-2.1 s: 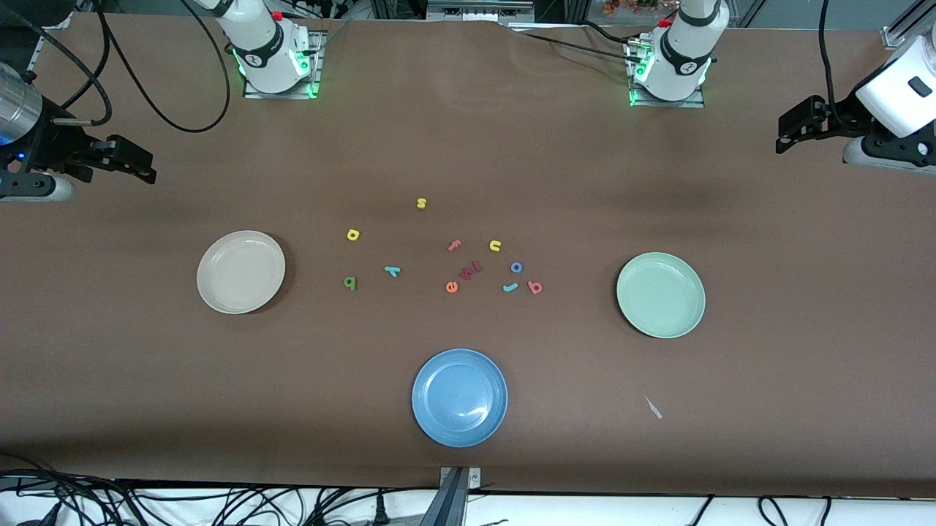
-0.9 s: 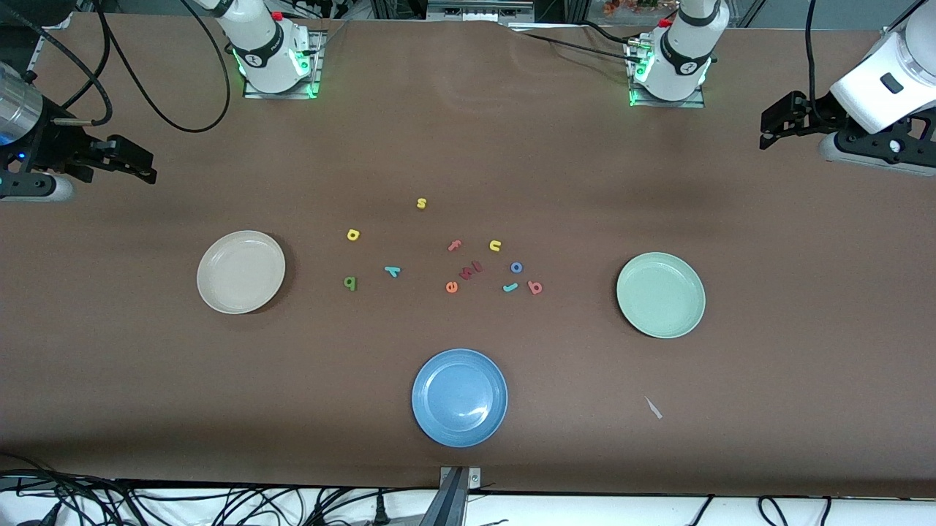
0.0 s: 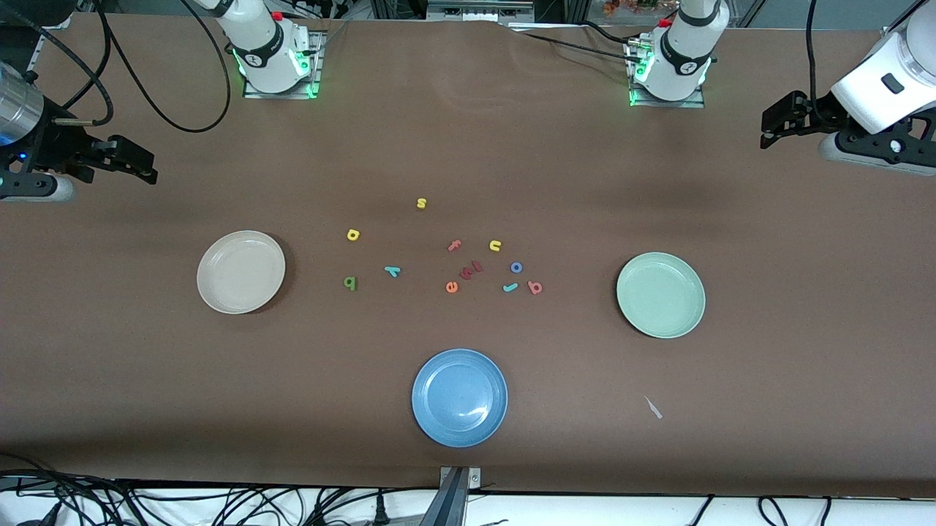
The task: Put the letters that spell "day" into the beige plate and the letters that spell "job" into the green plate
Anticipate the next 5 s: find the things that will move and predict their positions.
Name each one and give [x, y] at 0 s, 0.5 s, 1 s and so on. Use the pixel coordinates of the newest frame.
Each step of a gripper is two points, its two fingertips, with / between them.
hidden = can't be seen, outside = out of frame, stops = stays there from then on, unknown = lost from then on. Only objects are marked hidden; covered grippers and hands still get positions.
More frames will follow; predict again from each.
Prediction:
robot's left gripper: [762, 145]/[823, 155] [764, 145]/[825, 155] [767, 145]/[827, 155] [767, 143]/[827, 153] [753, 143]/[812, 155] [736, 157]/[791, 170] [659, 212]/[706, 229] [626, 269]/[669, 285] [591, 293]/[632, 310] [555, 305]/[592, 323] [543, 305]/[582, 313]
robot's right gripper: [96, 178]/[153, 179] [111, 190]/[167, 190] [118, 194]/[173, 194] [155, 213]/[206, 212] [185, 209]/[235, 205] [213, 209]/[261, 206] [244, 220]/[290, 219] [281, 239]/[324, 238] [301, 253]/[342, 253] [315, 275]/[353, 275] [321, 279]/[357, 282]

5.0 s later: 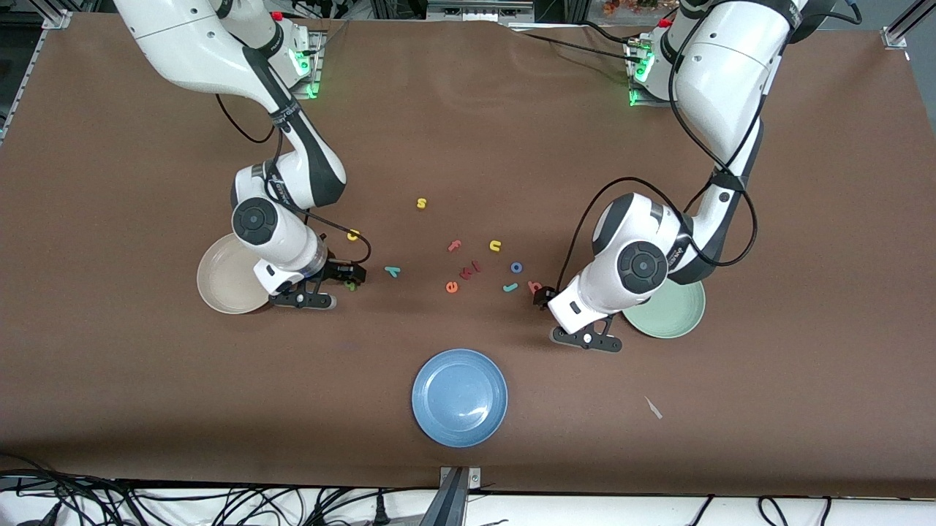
green letter d: [350, 283] [350, 283] hidden hidden hidden hidden hidden hidden hidden [250, 264] hidden
robot's left gripper: [543, 305]/[583, 314] [528, 298]/[567, 294] [527, 289]/[558, 278] [528, 286]/[548, 277] [522, 285]/[542, 277] [527, 286]/[539, 281] [528, 288]/[538, 284] [541, 300]/[550, 295] [586, 298]/[596, 295] [647, 289]/[658, 288] [667, 280]/[678, 279]
robot's right gripper: [320, 279]/[357, 282] [328, 280]/[363, 283] [331, 284]/[363, 287] [336, 286]/[359, 288] [339, 287]/[355, 288] [340, 287]/[352, 288] [340, 288]/[351, 289] [329, 286]/[340, 287] [285, 276]/[297, 276] [236, 264]/[247, 261] [229, 261]/[256, 256]

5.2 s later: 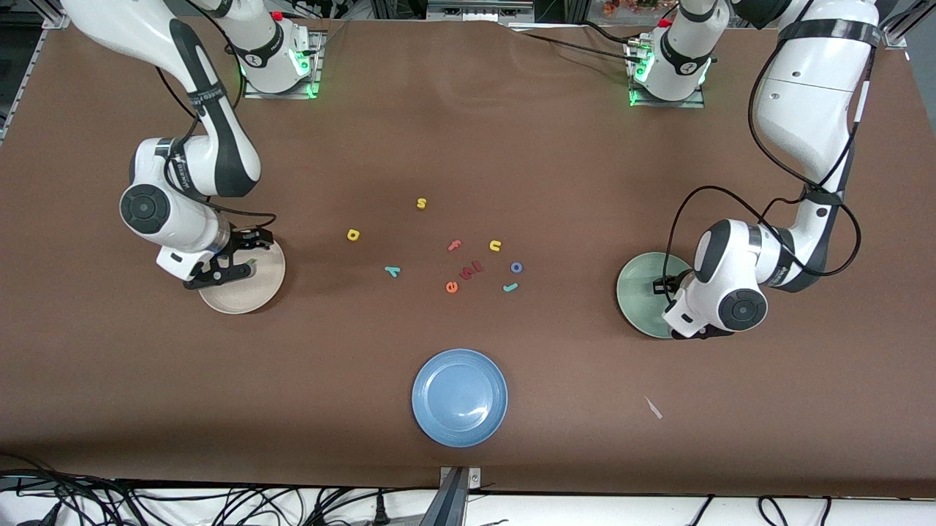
robot's left gripper: [666, 279]/[677, 278] [658, 280]/[683, 278] [619, 276]/[660, 277] [560, 271]/[599, 278] [518, 272]/[556, 278] [497, 267]/[535, 266] [506, 270]/[529, 269] [507, 269]/[527, 268] [509, 268]/[521, 267] [516, 275]/[526, 274] [551, 276]/[561, 276]
robot's right gripper: [227, 256]/[264, 247] [263, 246]/[301, 232] [299, 247]/[333, 226] [308, 252]/[335, 223] [331, 257]/[352, 227] [338, 257]/[358, 228] [342, 252]/[357, 227] [344, 249]/[356, 231] [345, 248]/[354, 234] stops

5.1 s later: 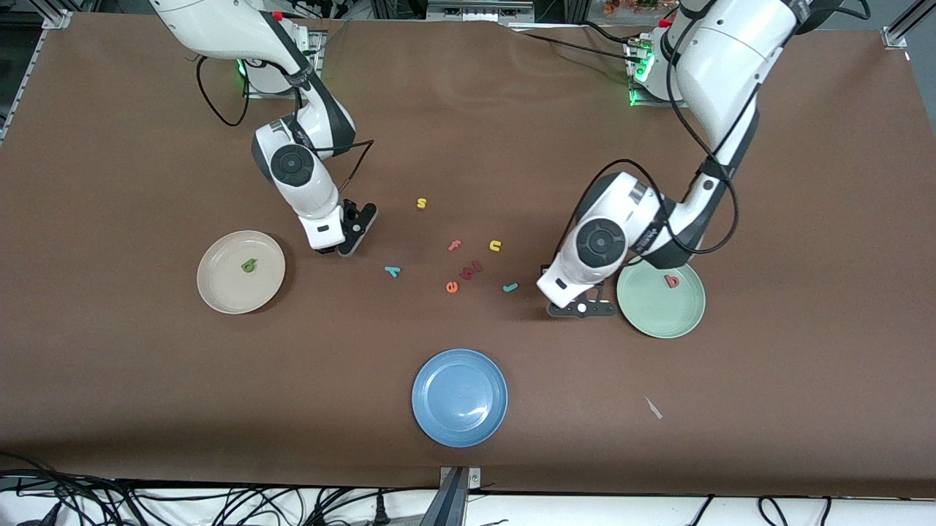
robot's left gripper: [562, 278]/[573, 278] [614, 283]/[625, 284] [644, 274]/[654, 276] [637, 271]/[647, 272] [630, 272]/[660, 276] [605, 271]/[644, 282] [563, 266]/[600, 285] [537, 271]/[566, 299] [511, 269]/[534, 300] [509, 271]/[528, 300] [506, 275]/[522, 300]
robot's right gripper: [340, 246]/[346, 237] [301, 244]/[309, 235] [248, 248]/[258, 241] [232, 254]/[253, 242] [245, 253]/[279, 233] [290, 258]/[320, 231] [339, 270]/[365, 240] [365, 283]/[389, 252] [375, 286]/[397, 256] [380, 285]/[396, 262] [383, 284]/[395, 266]

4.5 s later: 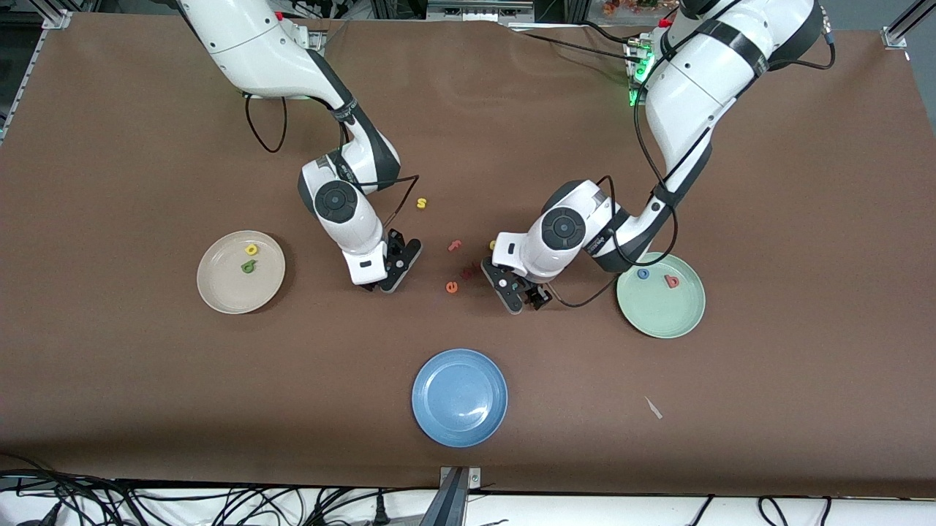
robot's left gripper: [509, 271]/[528, 300] [506, 275]/[522, 300] [507, 280]/[518, 298] [511, 289]/[512, 292] [535, 302]/[537, 305] [586, 311]/[588, 314] [630, 313]/[633, 316] [663, 320]/[666, 323] [686, 321]/[689, 324] [667, 309]/[670, 311] [653, 298]/[656, 299]
robot's right gripper: [380, 285]/[396, 262] [383, 284]/[395, 266] [386, 282]/[394, 270] [387, 280]/[393, 272] [385, 278]/[391, 270] [369, 271]/[376, 263] [319, 262]/[328, 255] [260, 269]/[270, 263] [236, 277]/[253, 269] [230, 280]/[267, 264] [250, 268]/[289, 257]

